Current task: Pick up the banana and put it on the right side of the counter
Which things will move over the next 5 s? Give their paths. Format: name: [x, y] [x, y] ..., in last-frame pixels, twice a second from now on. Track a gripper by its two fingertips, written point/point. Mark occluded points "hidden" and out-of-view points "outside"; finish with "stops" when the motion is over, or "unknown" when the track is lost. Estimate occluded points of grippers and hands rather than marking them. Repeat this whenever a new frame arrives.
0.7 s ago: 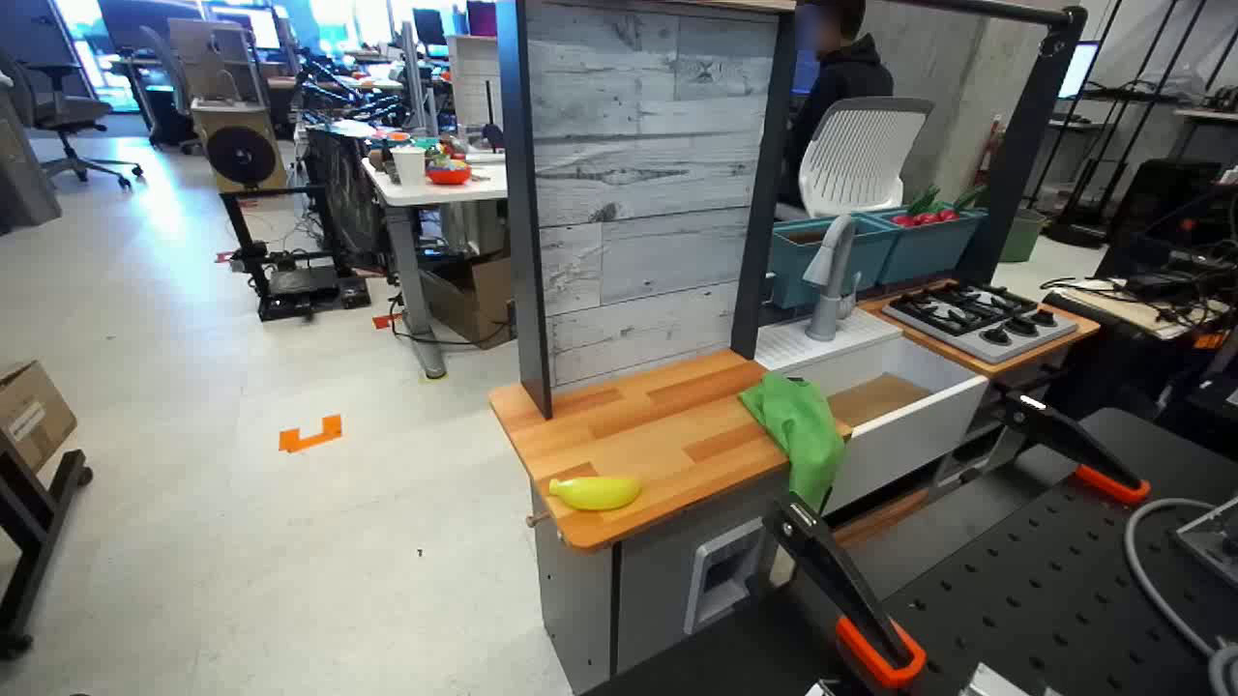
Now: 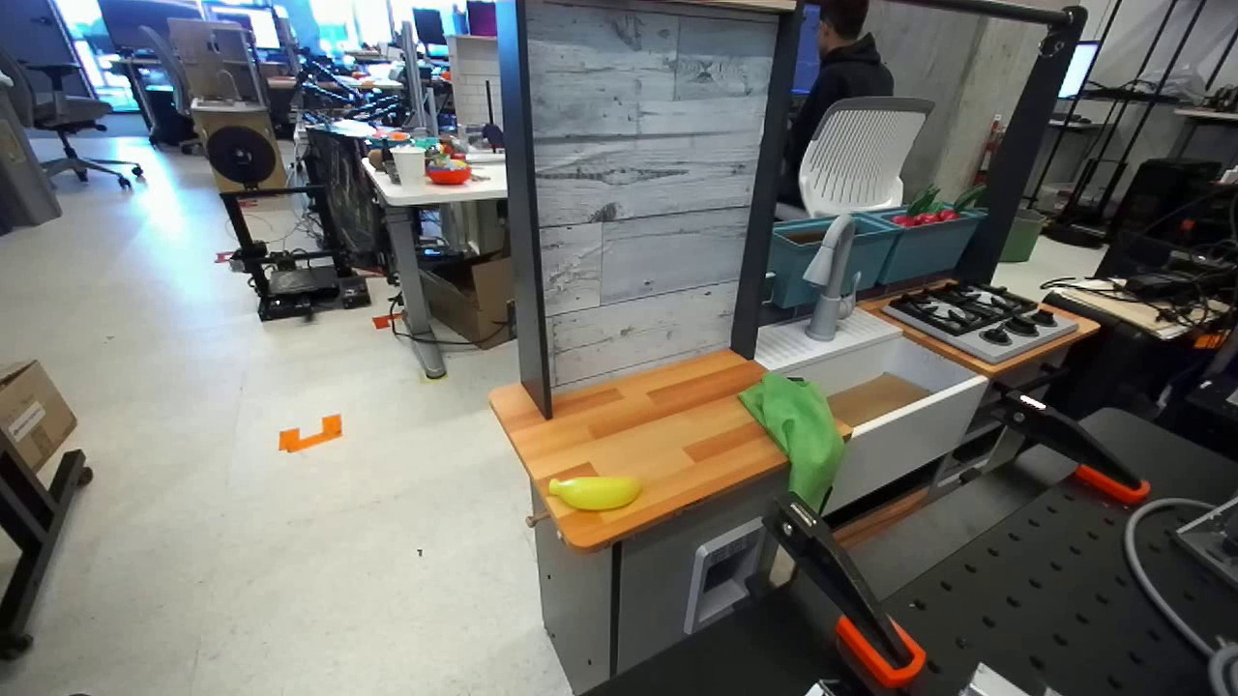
yellow banana: [596, 493] [596, 493] [596, 493] [596, 493] [596, 493] [596, 493] [598, 484] [603, 466] [605, 436] [649, 372] [690, 358]
black robot gripper: outside outside [811, 176]/[876, 162] [718, 301]/[772, 266] [625, 425]/[667, 369] [606, 492]/[638, 429] [607, 507]/[628, 459] [607, 490]/[621, 463] [609, 459]/[621, 432] [648, 391]/[661, 368] [686, 375]/[699, 354]

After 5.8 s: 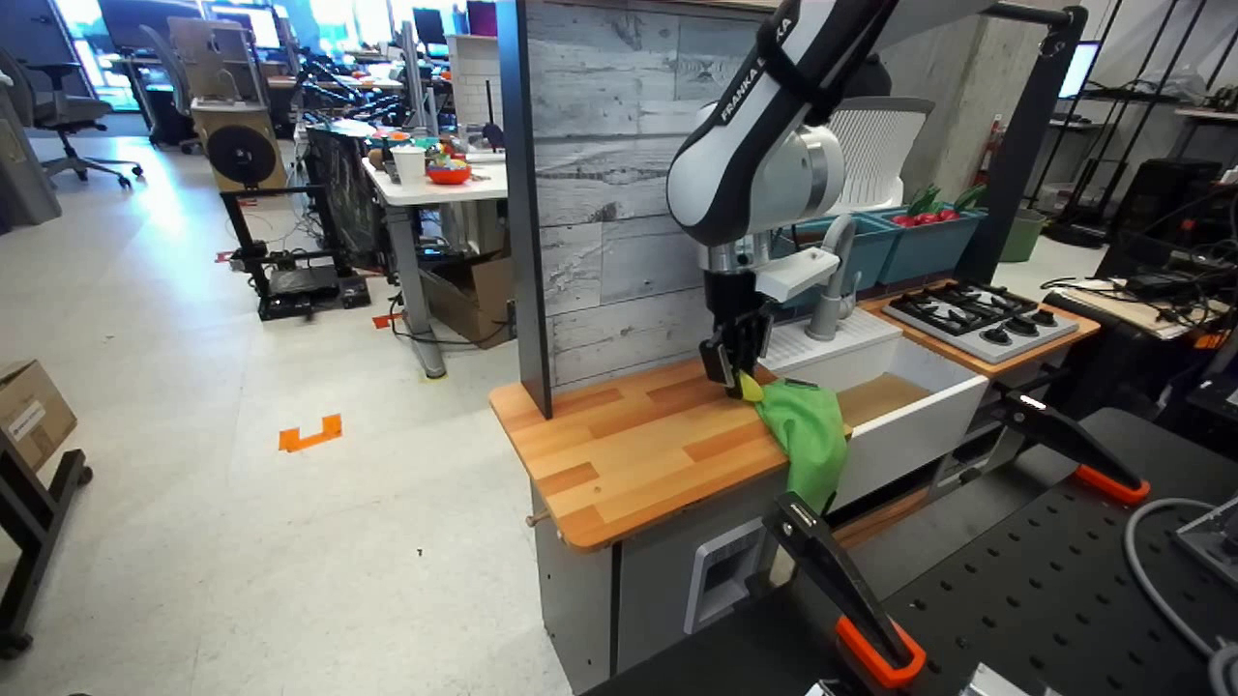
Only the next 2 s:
black robot gripper: [735, 396]/[749, 379] [722, 410]/[739, 391] [708, 418]/[745, 391] [701, 404]/[740, 376] [696, 396]/[737, 367]

